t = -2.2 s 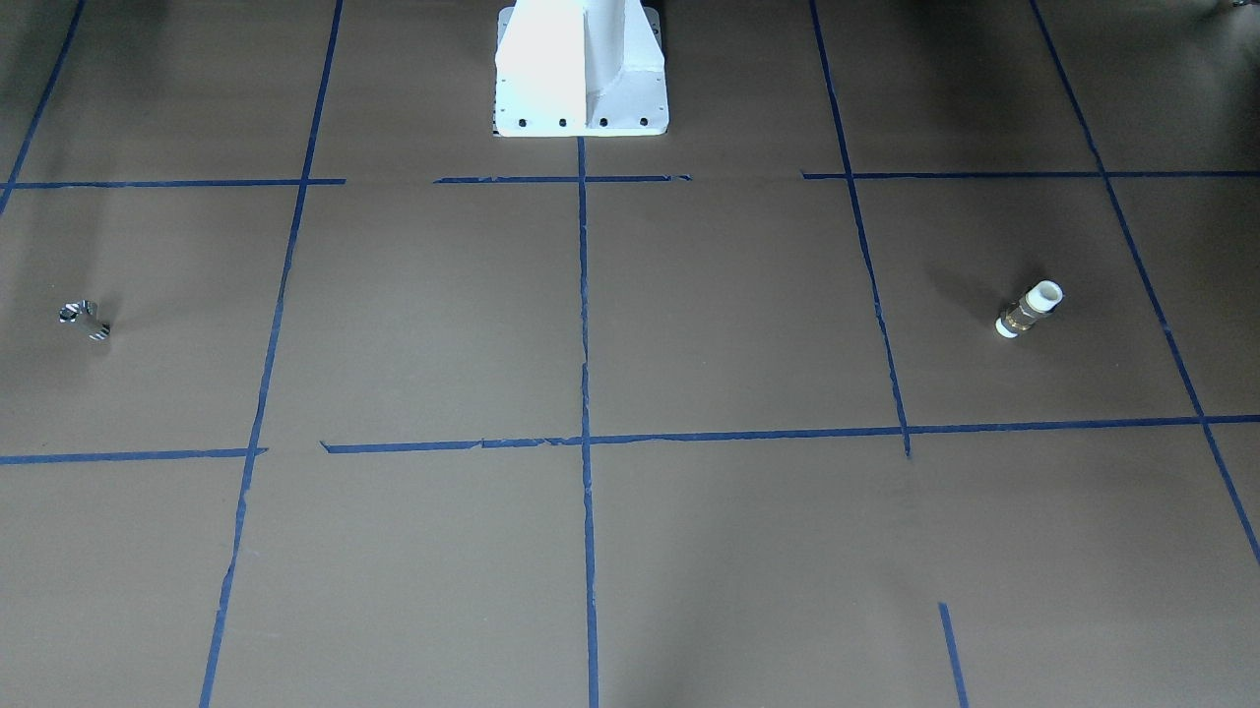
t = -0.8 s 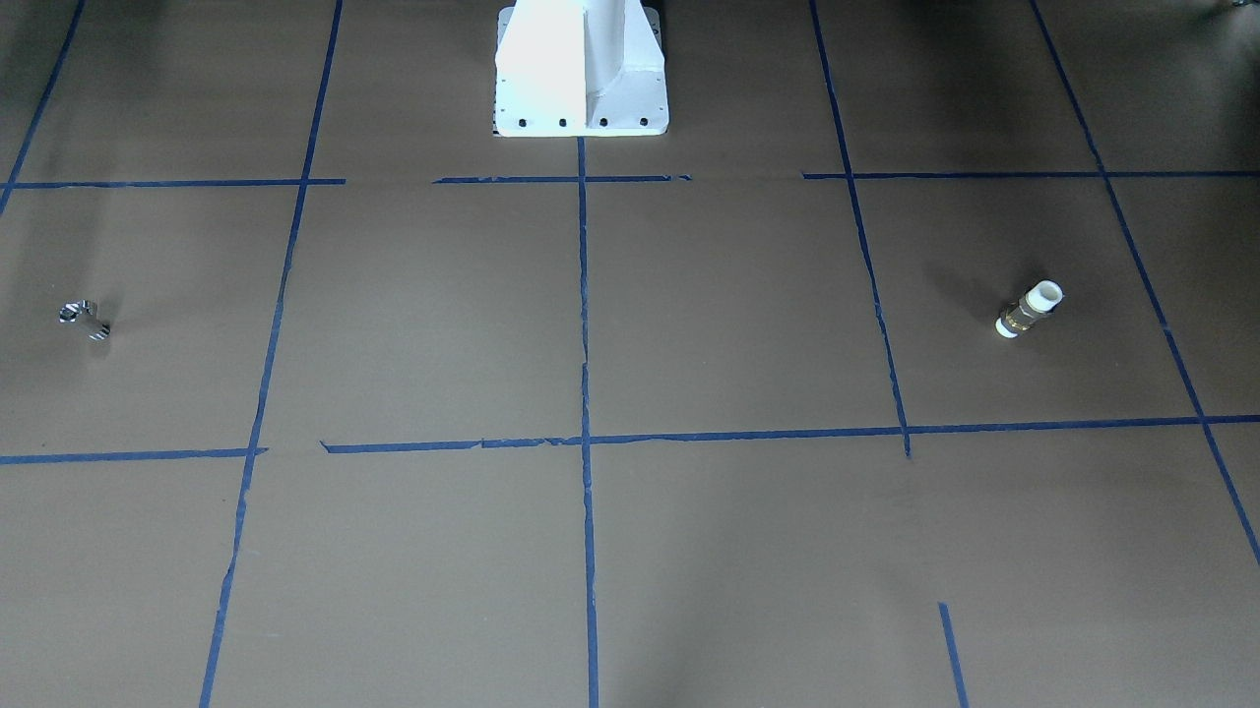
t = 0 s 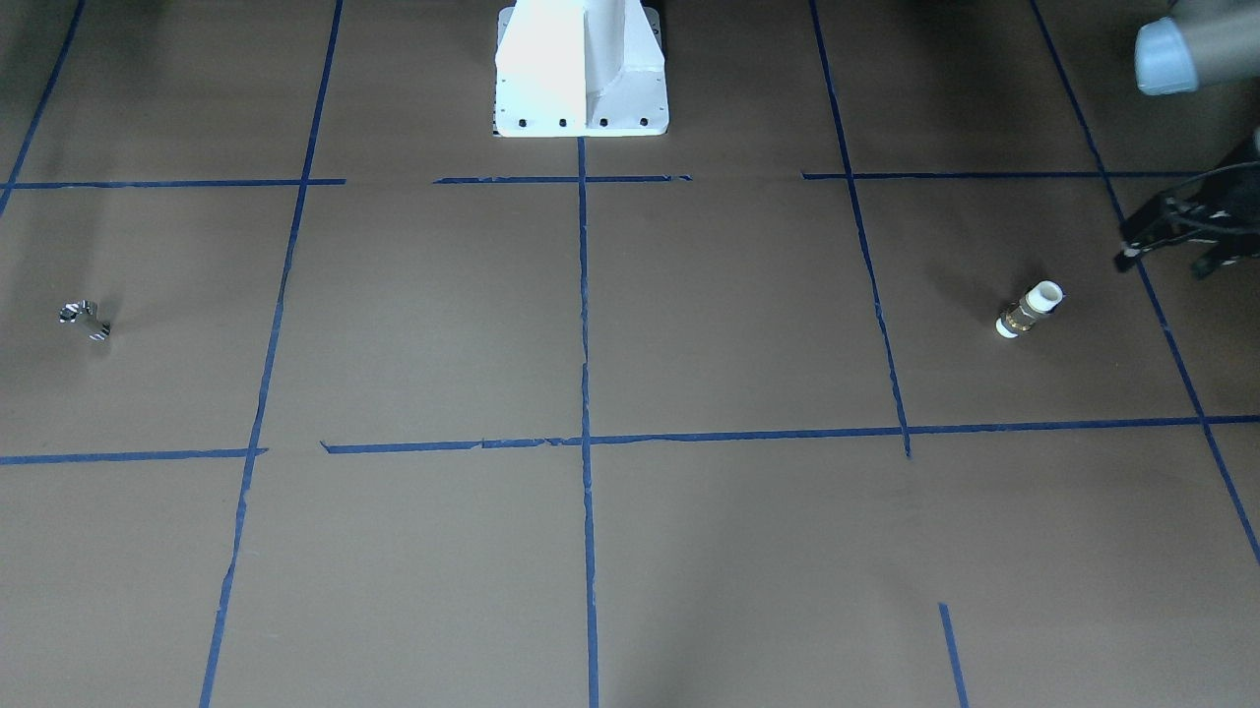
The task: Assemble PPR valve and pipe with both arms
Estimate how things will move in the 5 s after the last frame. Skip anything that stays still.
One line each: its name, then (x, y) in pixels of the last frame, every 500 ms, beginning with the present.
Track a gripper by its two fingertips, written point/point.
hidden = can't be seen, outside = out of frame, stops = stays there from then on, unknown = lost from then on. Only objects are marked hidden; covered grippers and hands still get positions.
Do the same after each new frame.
white and brass PPR valve: (1028, 309) (1028, 309) (1028, 309) (1028, 309) (1028, 309) (1028, 309) (1000, 308) (972, 307) (912, 307) (790, 306) (668, 305)
robot's left gripper: (1181, 276)/(1111, 270) (1095, 294)/(1027, 290) (1072, 294)/(1006, 289) (1063, 295)/(1003, 290) (1065, 295)/(1005, 290) (1051, 297)/(1014, 295) (1046, 294)/(1021, 292) (992, 291)/(966, 290) (818, 284)/(790, 281) (664, 280)/(635, 277) (607, 286)/(581, 281)

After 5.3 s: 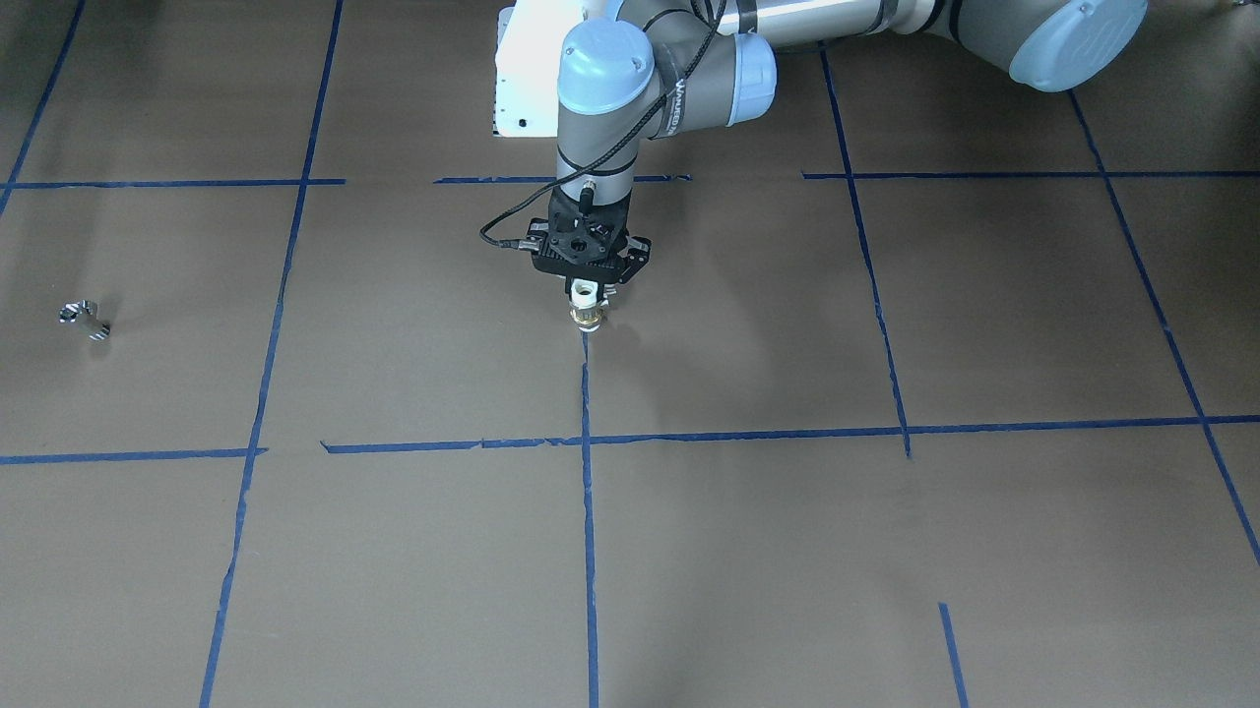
robot's left gripper: (593, 296)/(567, 291) (604, 297)/(557, 288) (612, 292)/(545, 280) (678, 299)/(605, 288) (875, 313)/(799, 297) (1164, 286)/(1081, 263) outside outside stops
robot's right gripper: outside outside outside outside outside outside (25, 248)/outside (140, 264)/(65, 280) (128, 272)/(52, 295) (121, 281)/(47, 303) (122, 290)/(51, 311)

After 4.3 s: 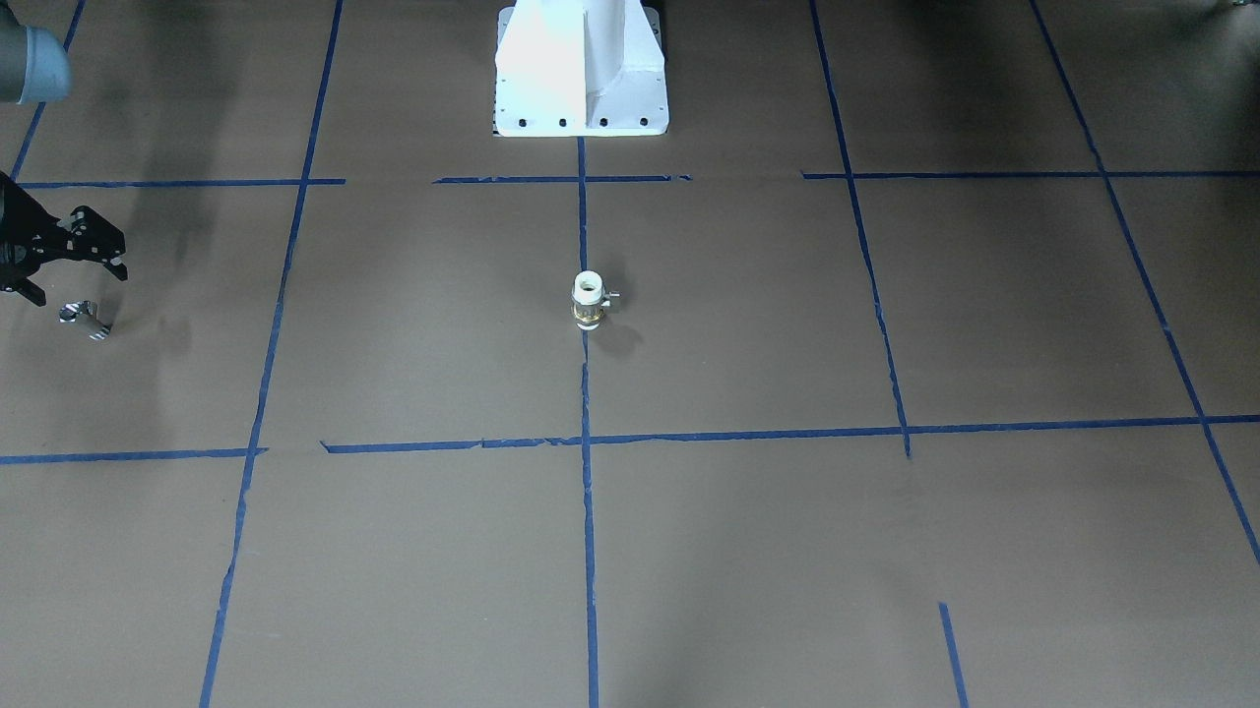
small chrome pipe fitting: (85, 319) (85, 319) (85, 319) (85, 319) (85, 319) (81, 319) (77, 321) (221, 300) (365, 279) (480, 263) (537, 256)
robot's right gripper: (122, 279)/(47, 302) (121, 285)/(48, 307) (125, 297)/(54, 318) (122, 299)/(55, 318) (118, 300)/(54, 319) (93, 312)/(68, 319) (84, 311)/(60, 317) (150, 318)/(126, 325) (355, 298)/(332, 304) (512, 246)/(489, 249) (560, 229)/(537, 230)

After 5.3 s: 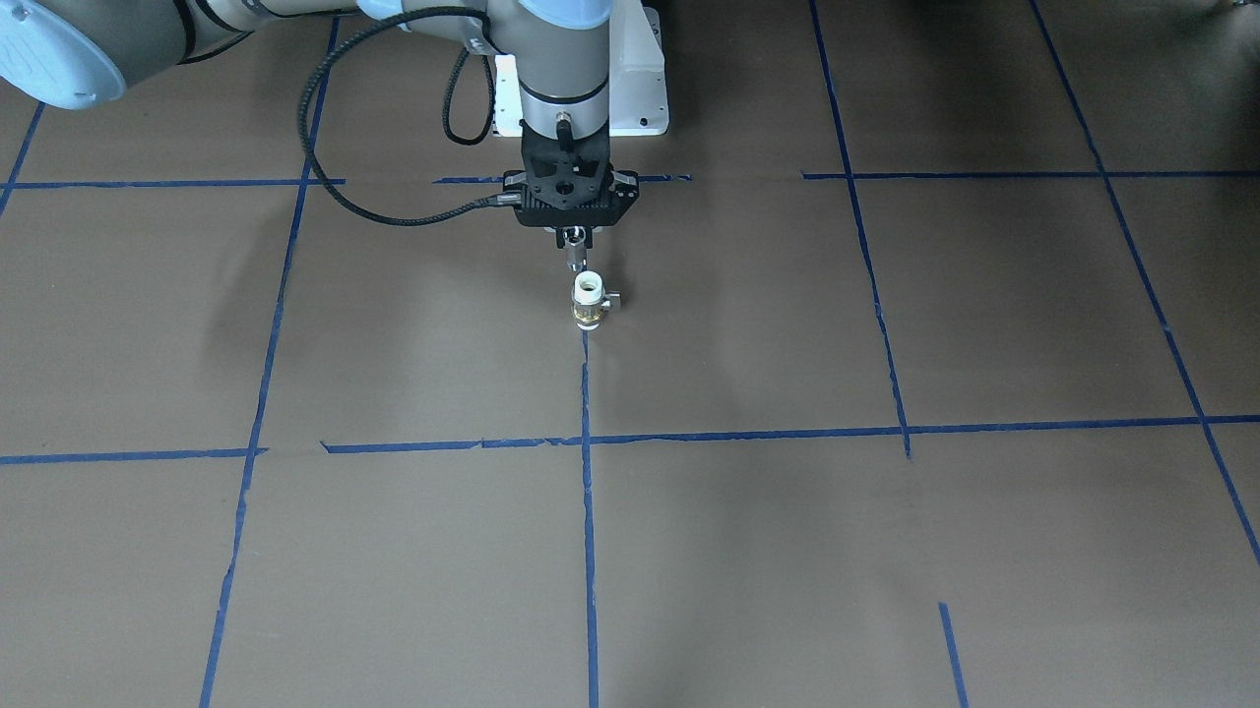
robot's right gripper: (585, 245)/(562, 245) (594, 259)/(571, 259) (596, 264)/(574, 263) (598, 261)/(576, 261) (600, 262)/(578, 262) (601, 264)/(579, 264) (600, 266)/(578, 266) stops

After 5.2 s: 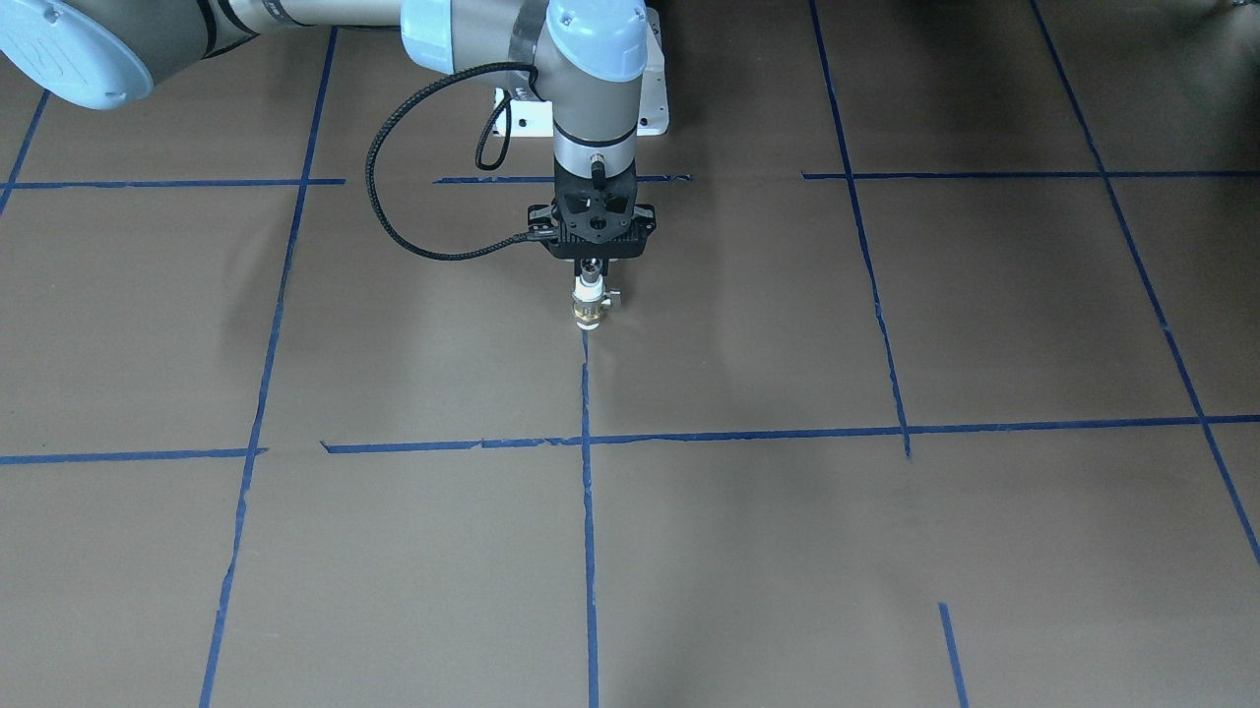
robot's right gripper: (601, 274)/(580, 275) (609, 274)/(571, 274) (620, 271)/(560, 272) (594, 294)/(513, 300) (409, 351)/(319, 368) (147, 334)/(49, 366) outside outside outside stops

